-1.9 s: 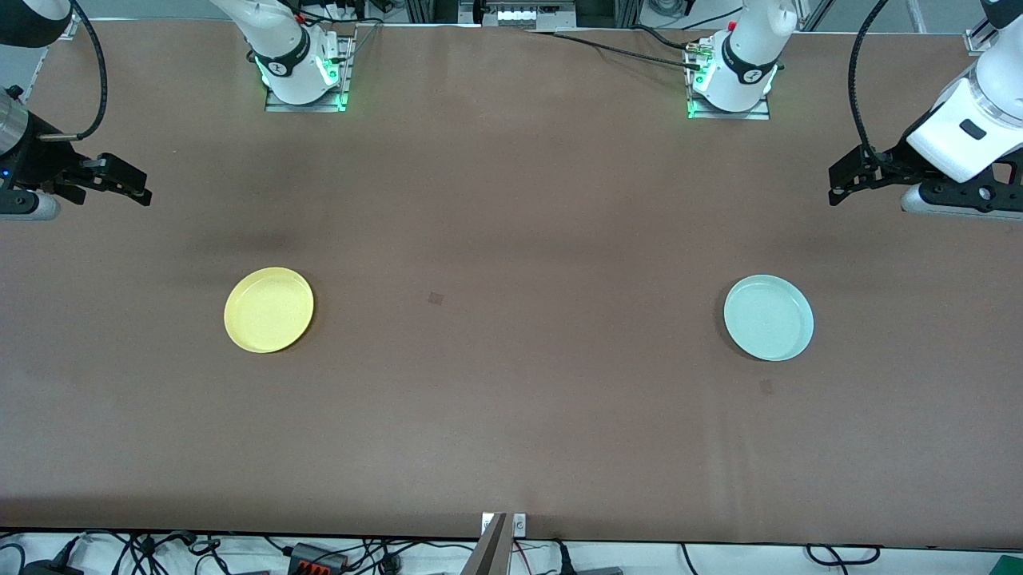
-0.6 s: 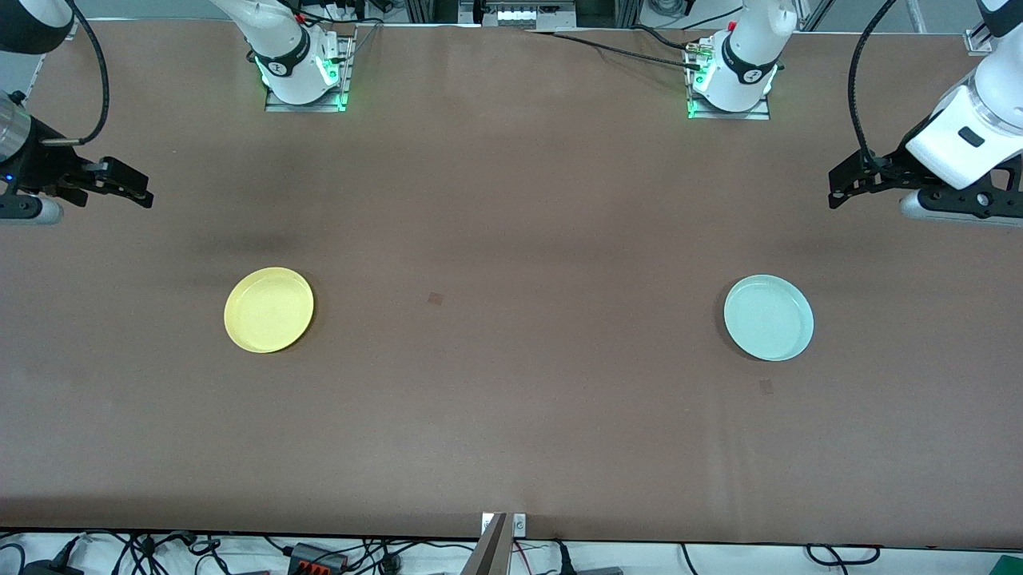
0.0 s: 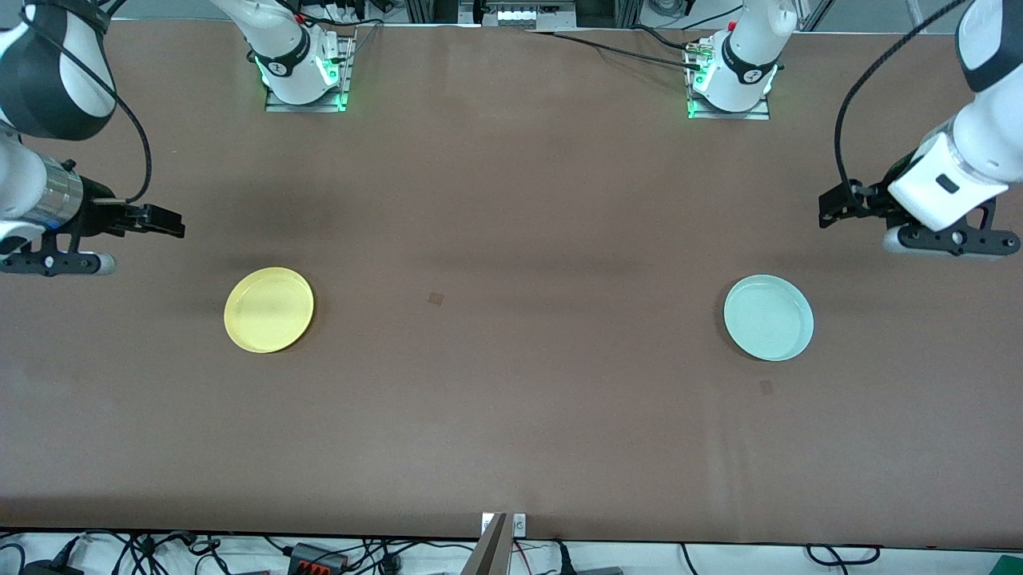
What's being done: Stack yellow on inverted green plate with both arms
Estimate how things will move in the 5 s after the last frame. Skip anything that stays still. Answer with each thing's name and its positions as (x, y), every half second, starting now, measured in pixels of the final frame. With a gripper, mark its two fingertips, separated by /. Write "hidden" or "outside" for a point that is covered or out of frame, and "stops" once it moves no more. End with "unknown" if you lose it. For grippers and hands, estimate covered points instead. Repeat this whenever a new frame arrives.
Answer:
pale green plate: (769, 318) (769, 318) (769, 318) (769, 318) (769, 318) (781, 325) (800, 336) (815, 347) (815, 357) (763, 353) (700, 353)
robot's left gripper: (823, 223)/(885, 227) (837, 266)/(896, 266) (847, 280)/(894, 284) (819, 334)/(858, 347) (799, 330)/(825, 342) (805, 329)/(810, 331) (815, 340)/(816, 340) (870, 370)/(871, 371) (874, 380)/(876, 381) (805, 358)/(806, 358) (737, 349)/(739, 349)
robot's right gripper: (124, 231)/(179, 232) (144, 251)/(193, 253) (181, 275)/(225, 278) (195, 288)/(234, 292) (211, 291)/(239, 294) (220, 296)/(233, 297) (226, 292)/(228, 292) (200, 297)/(201, 297) (222, 301)/(223, 301) stops

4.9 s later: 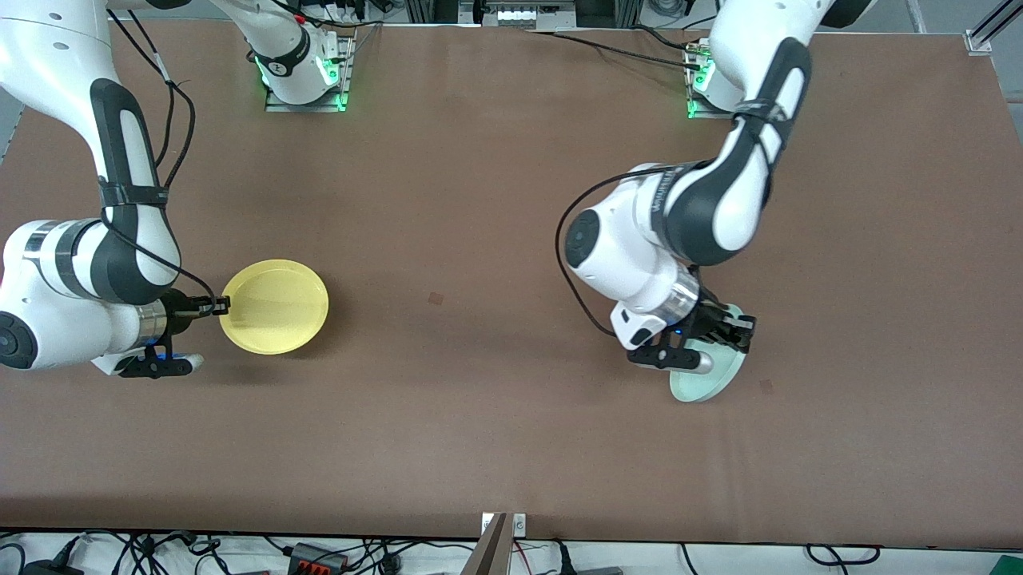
yellow plate: (273, 307) (277, 305) (276, 303) (266, 303) (262, 303) (268, 302) (334, 296) (427, 296) (502, 301) (528, 307) (539, 311)
pale green plate: (708, 353) (650, 351) (610, 334) (601, 333) (560, 321) (538, 316) stops
robot's left gripper: (744, 347)/(746, 347) (673, 334)/(674, 334) (630, 317)/(630, 316) (615, 310)/(621, 308) (519, 304)/(556, 301) (485, 322)/(530, 318) (562, 342)/(611, 341) (676, 323)/(731, 330) (773, 291)/(835, 295) (808, 244)/(870, 251) (823, 244)/(884, 253)
robot's right gripper: (224, 301)/(225, 301) (227, 301)/(228, 301) (227, 299)/(228, 299) (219, 298)/(220, 298) (215, 298)/(216, 298) (218, 298)/(219, 298) (278, 297)/(279, 297) (380, 296)/(381, 295) (459, 291)/(460, 291) (488, 297)/(489, 297) (496, 294)/(497, 295)

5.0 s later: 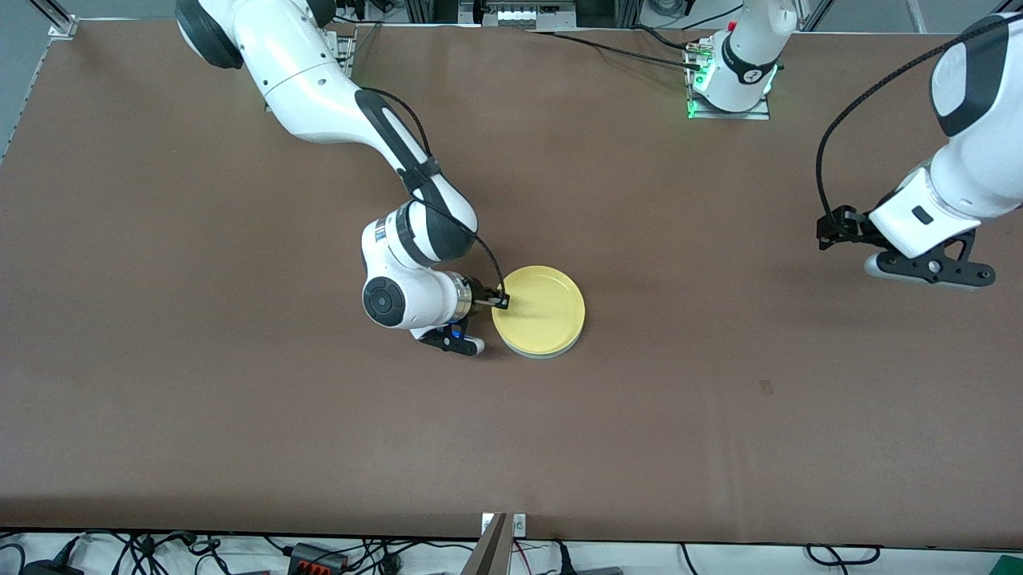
robot's left gripper: (823, 244)/(884, 253) (843, 286)/(908, 294) (854, 285)/(920, 292) (847, 229)/(913, 236) (837, 216)/(900, 225) (833, 206)/(897, 214) (834, 199)/(898, 207) (835, 194)/(899, 202) (835, 194)/(899, 202) (830, 202)/(893, 210) (827, 207)/(890, 215)
robot's right gripper: (496, 294)/(497, 295) (488, 293)/(505, 297) (435, 292)/(477, 301) (332, 303)/(383, 312) (185, 300)/(240, 313) (46, 261)/(108, 273) (20, 233)/(86, 239) (50, 215)/(112, 219) (54, 207)/(117, 211) stops

